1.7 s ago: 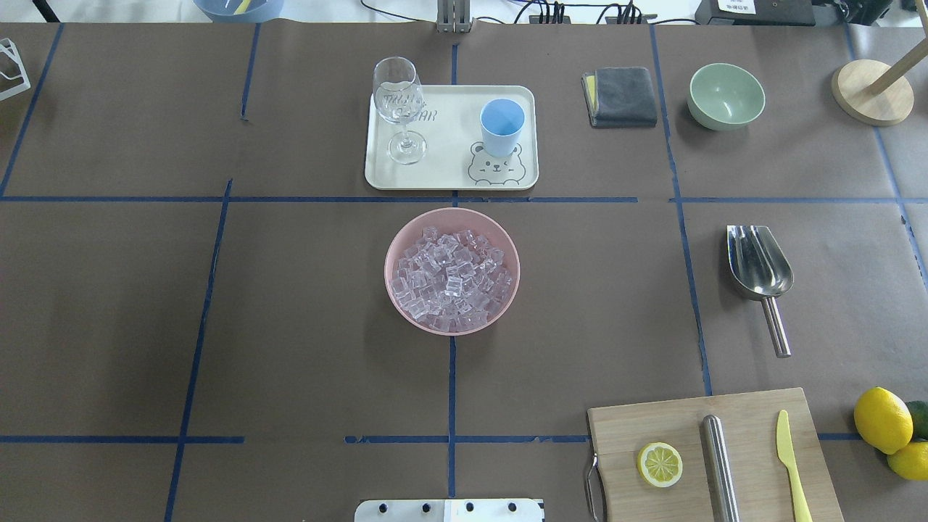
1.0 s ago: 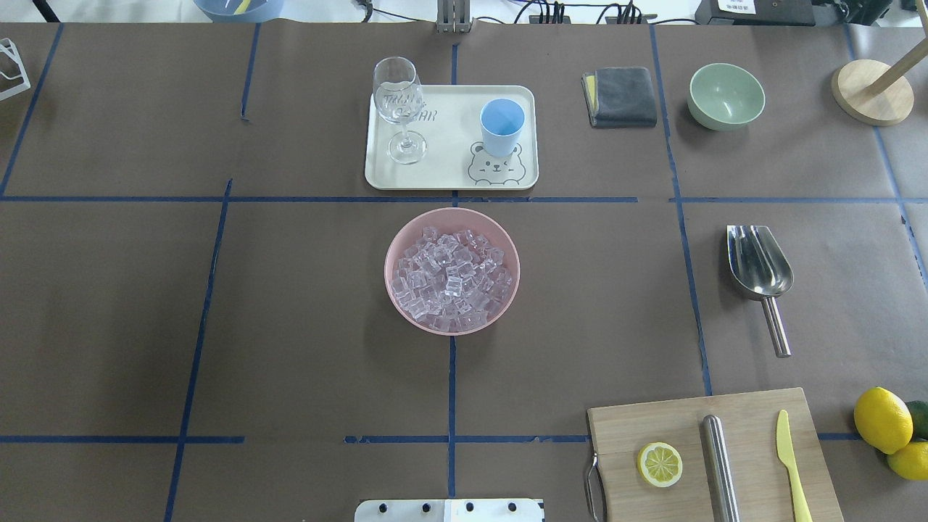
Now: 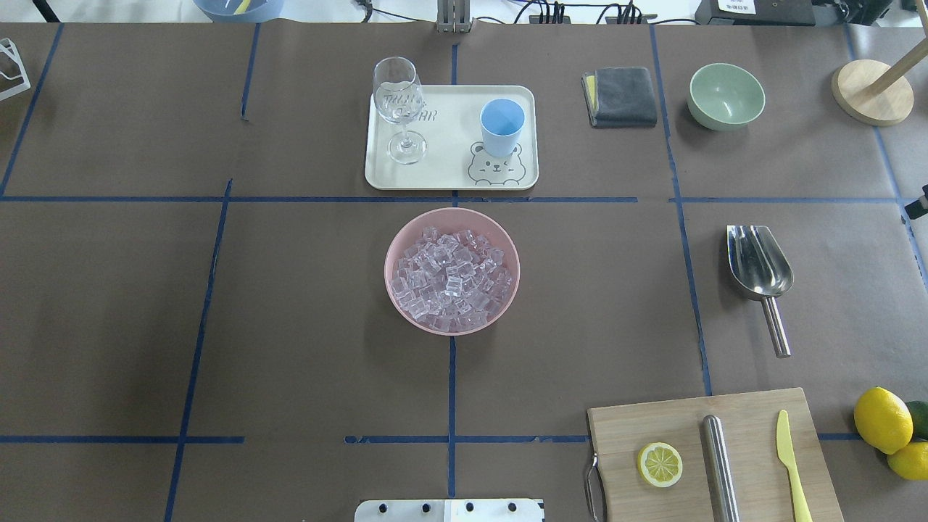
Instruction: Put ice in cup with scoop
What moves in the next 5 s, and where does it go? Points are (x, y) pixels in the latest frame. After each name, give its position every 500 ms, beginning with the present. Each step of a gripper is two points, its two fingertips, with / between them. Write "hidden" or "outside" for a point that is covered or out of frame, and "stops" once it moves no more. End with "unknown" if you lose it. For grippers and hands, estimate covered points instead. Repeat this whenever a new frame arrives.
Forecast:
metal ice scoop: (761, 277) (761, 277) (761, 277) (761, 277) (761, 277) (761, 277) (761, 277) (749, 275) (723, 264) (686, 254) (639, 251)
robot's left gripper: outside outside (87, 188)/(109, 223) (173, 206)/(181, 251) (214, 218)/(218, 266) (216, 218)/(220, 266) (216, 219)/(220, 266) (216, 219)/(221, 266) (241, 215)/(246, 262) (304, 239)/(310, 289) (340, 267)/(346, 317)
robot's right gripper: (908, 215)/outside (879, 219)/(919, 216) (836, 257)/(877, 257) (762, 294)/(811, 298) (735, 338)/(789, 335) (750, 349)/(803, 346) (743, 347)/(784, 344) (749, 342)/(761, 341) (731, 335)/(743, 333) (712, 327)/(723, 322) (676, 326)/(684, 318)

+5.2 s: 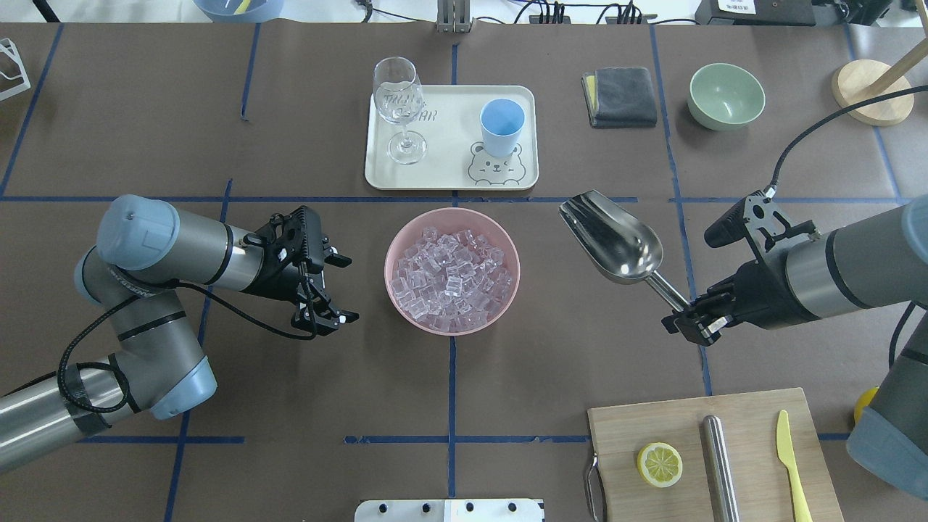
metal ice scoop: (624, 251) (571, 240) (542, 240) (541, 252) (539, 261) (530, 263) (518, 265) (507, 273) (499, 283) (492, 294) (489, 294)
robot's left gripper: (348, 268)/(354, 319) (362, 271)/(368, 322) (369, 270)/(376, 320) (369, 269)/(376, 320) (368, 265)/(376, 315) stops
robot's right gripper: (662, 325)/(671, 316) (617, 312)/(626, 303) (603, 305)/(612, 294) (613, 303)/(620, 289) (627, 296)/(632, 281) (614, 280)/(619, 264) (606, 283)/(609, 267) (596, 300)/(599, 284) (585, 306)/(588, 290) (568, 309)/(571, 294) (570, 313)/(574, 299)

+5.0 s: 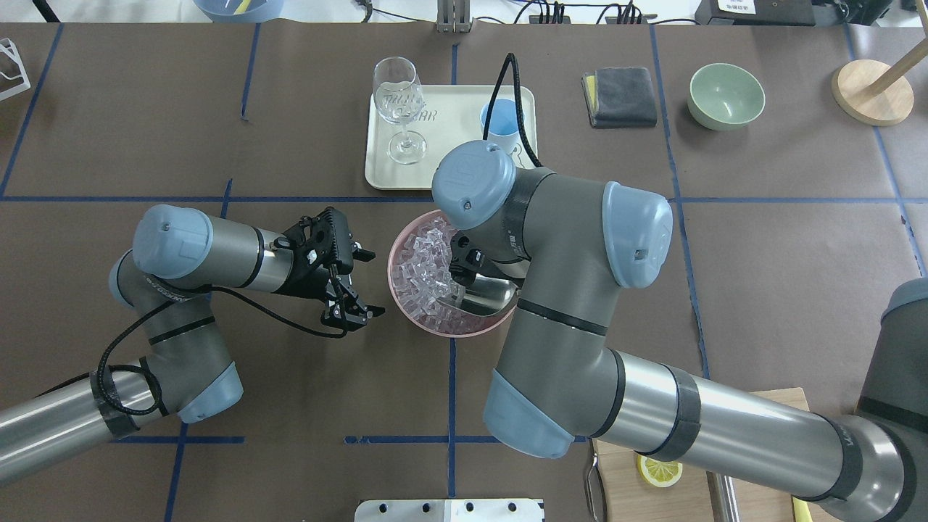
metal ice scoop: (489, 294) (482, 277) (480, 270) (479, 266) (472, 263) (464, 259) (463, 252) (481, 231) (510, 187) (528, 148) (540, 134)
portion of clear ice cubes: (436, 276) (438, 265) (438, 257) (437, 250) (437, 246) (444, 247) (450, 244) (471, 223) (499, 178) (519, 138) (530, 125)
robot's left gripper: (372, 262)/(380, 312) (379, 257)/(387, 308) (379, 253)/(388, 304) (376, 247)/(385, 298) (374, 242)/(384, 293) (372, 238)/(382, 289) (371, 236)/(381, 287) (370, 234)/(380, 285) (365, 229)/(375, 280) (356, 221)/(367, 271) (353, 220)/(364, 270)
robot's right gripper: (570, 313)/(574, 299) (565, 307)/(569, 294) (557, 306)/(561, 294) (551, 312)/(556, 300) (539, 316)/(544, 305) (532, 318)/(538, 307) (525, 314)/(532, 303) (544, 306)/(552, 295) (563, 264)/(573, 255) (562, 219)/(574, 213) (579, 207)/(590, 201)

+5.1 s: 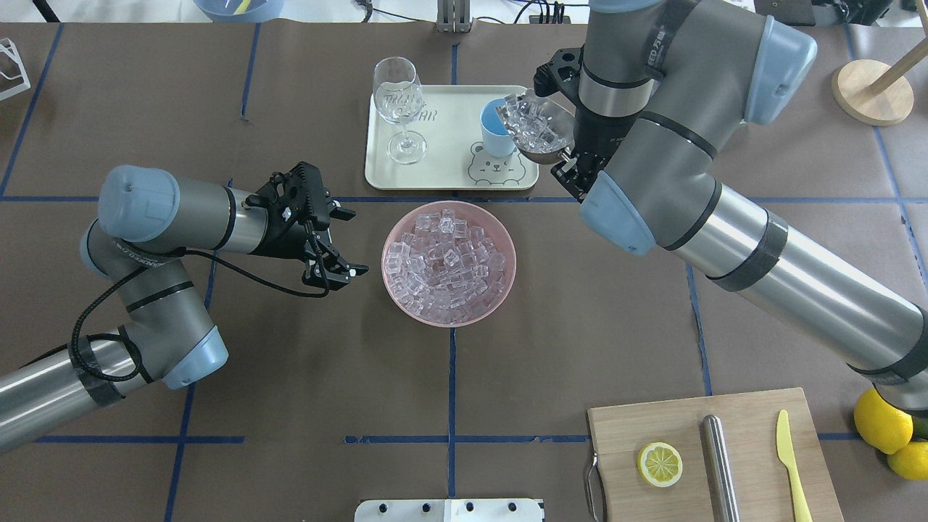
metal ice scoop: (542, 133) (544, 129) (545, 127) (542, 123) (541, 119) (561, 120) (616, 135) (674, 169) (694, 208) (715, 248) (731, 277)
portion of clear ice cubes: (532, 125) (533, 122) (528, 125) hidden hidden hidden (503, 122) stops
robot's left gripper: (352, 221)/(363, 271) (349, 223)/(360, 273) (347, 225)/(358, 274) (348, 225)/(358, 275) (347, 225)/(358, 275) (345, 223)/(356, 273) (332, 207)/(344, 257) (295, 182)/(310, 231) (254, 174)/(262, 225) (247, 175)/(253, 226) (248, 176)/(253, 226)
robot's right gripper: (583, 205)/(595, 199) (590, 197)/(601, 190) (608, 192)/(619, 184) (619, 178)/(629, 168) (635, 169)/(644, 159) (638, 171)/(648, 160) (660, 209)/(675, 203) (688, 256)/(702, 256) (712, 319)/(725, 319) (728, 349)/(742, 349) (733, 356)/(747, 355)

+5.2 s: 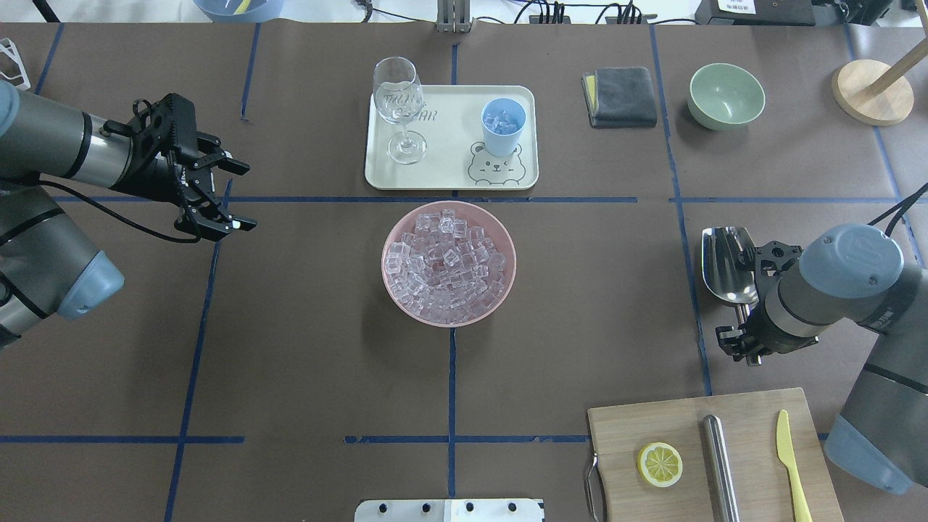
robot's left gripper: (248, 176)/(253, 227) (248, 175)/(253, 226) (211, 164)/(221, 212) (94, 175)/(114, 218) outside outside outside outside outside outside outside
robot's right gripper: (733, 356)/(747, 356) (717, 353)/(760, 352) (725, 345)/(784, 345) (778, 296)/(840, 306) (853, 244)/(916, 257) (926, 224)/outside outside outside outside outside outside

